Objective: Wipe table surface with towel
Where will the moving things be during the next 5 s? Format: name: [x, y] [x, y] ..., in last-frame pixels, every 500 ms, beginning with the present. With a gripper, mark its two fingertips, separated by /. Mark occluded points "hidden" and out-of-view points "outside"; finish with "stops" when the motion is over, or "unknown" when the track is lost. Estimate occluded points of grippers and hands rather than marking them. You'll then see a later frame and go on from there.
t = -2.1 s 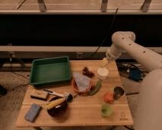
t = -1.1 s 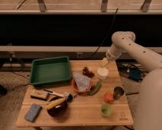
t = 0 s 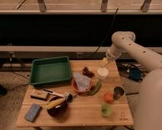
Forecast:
robot's right gripper: [110, 65]/[101, 70] [110, 65]/[101, 70] [102, 65]/[93, 71] [91, 65]/[83, 72] [89, 69]/[82, 76] [89, 73]/[82, 81] [88, 74]/[81, 83] [86, 74]/[80, 83] [83, 73]/[77, 81] [80, 71]/[74, 80] [79, 71]/[74, 80]

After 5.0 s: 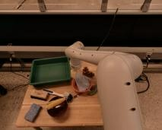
grey towel: [83, 82] [83, 82] [83, 82] [86, 79] [91, 79] [92, 86] [91, 94] [91, 100] [91, 101] [91, 109] [90, 113]
robot's right gripper: [79, 71]/[74, 80] [79, 73]/[75, 81] [79, 76]/[78, 77] [81, 72]/[81, 73] [88, 70]/[88, 71] [89, 78]/[88, 79] [88, 86]/[87, 87] [87, 92]/[87, 93] [87, 92]/[87, 93] [87, 99]/[87, 100] [86, 104]/[85, 105]

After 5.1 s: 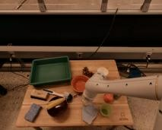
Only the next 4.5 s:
grey towel: [90, 114] [84, 108] [88, 104] [92, 111] [91, 115] [85, 110] [85, 104] [91, 104] [88, 109] [86, 113]
robot's right gripper: [85, 104]/[84, 105] [79, 99]/[79, 100] [83, 94]/[83, 95] [90, 101]/[90, 102] [86, 107]/[86, 108] [79, 100]/[78, 101] [81, 94]/[80, 95] [89, 96]/[89, 97] [90, 103]/[89, 103] [82, 97]/[78, 107]

